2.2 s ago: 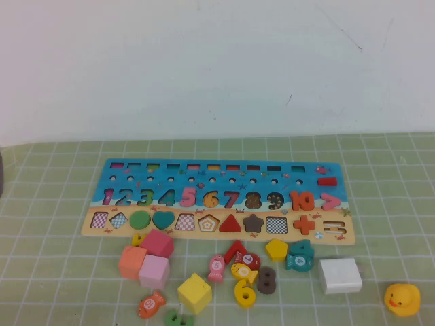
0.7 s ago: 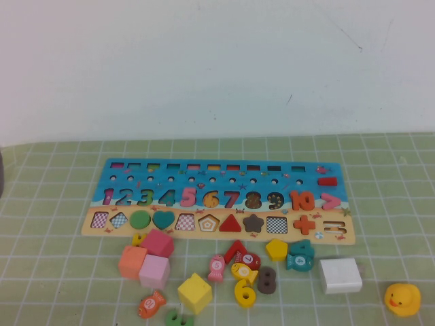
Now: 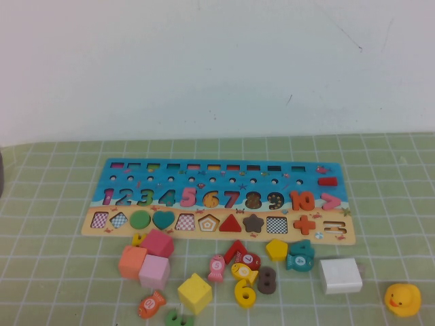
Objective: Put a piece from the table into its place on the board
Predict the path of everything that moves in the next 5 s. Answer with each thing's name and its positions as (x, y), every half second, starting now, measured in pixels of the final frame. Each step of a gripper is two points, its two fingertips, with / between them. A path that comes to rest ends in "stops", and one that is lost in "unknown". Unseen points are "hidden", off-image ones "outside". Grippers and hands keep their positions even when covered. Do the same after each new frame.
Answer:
robot's left gripper: outside outside (29, 282)/(29, 282) (54, 258)/(54, 258) (84, 262)/(84, 262) (193, 297)/(193, 297) (252, 299)/(257, 303) (227, 280)/(261, 294) (226, 293)/(258, 306) (229, 297)/(248, 306) (210, 254)/(227, 267)

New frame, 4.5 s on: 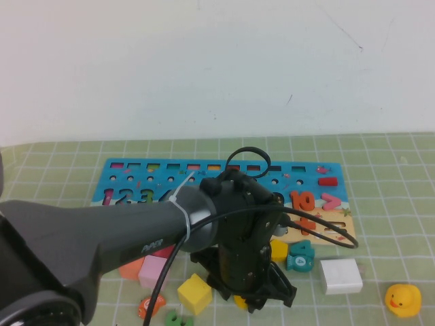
robot's left gripper: (229, 297)/(248, 306) (210, 254)/(227, 267) (184, 184)/(198, 196) (178, 193)/(187, 206) (192, 180)/(201, 193) (201, 188)/(210, 201) (202, 190)/(212, 203) (203, 191)/(212, 203) (209, 184)/(219, 196) (205, 195)/(214, 207) (202, 193)/(215, 208)

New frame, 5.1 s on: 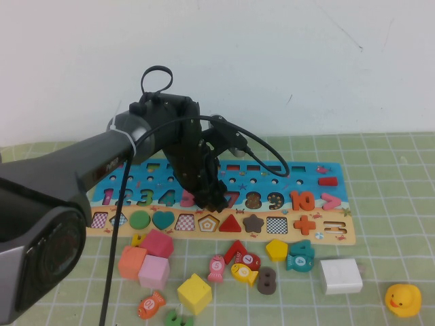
robot's left gripper: (202, 193)/(215, 208) (204, 174)/(212, 183) (204, 192)/(204, 192) (204, 188)/(204, 188) (206, 191)/(206, 191) (194, 169)/(194, 169) (218, 185)/(218, 185) (216, 198)/(216, 198) (214, 185)/(214, 185) (193, 138)/(193, 138) (123, 187)/(123, 187)

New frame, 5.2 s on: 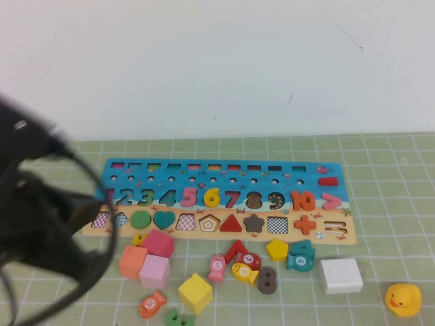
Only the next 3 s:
robot's left gripper: (97, 207)/(97, 207) outside outside outside outside stops

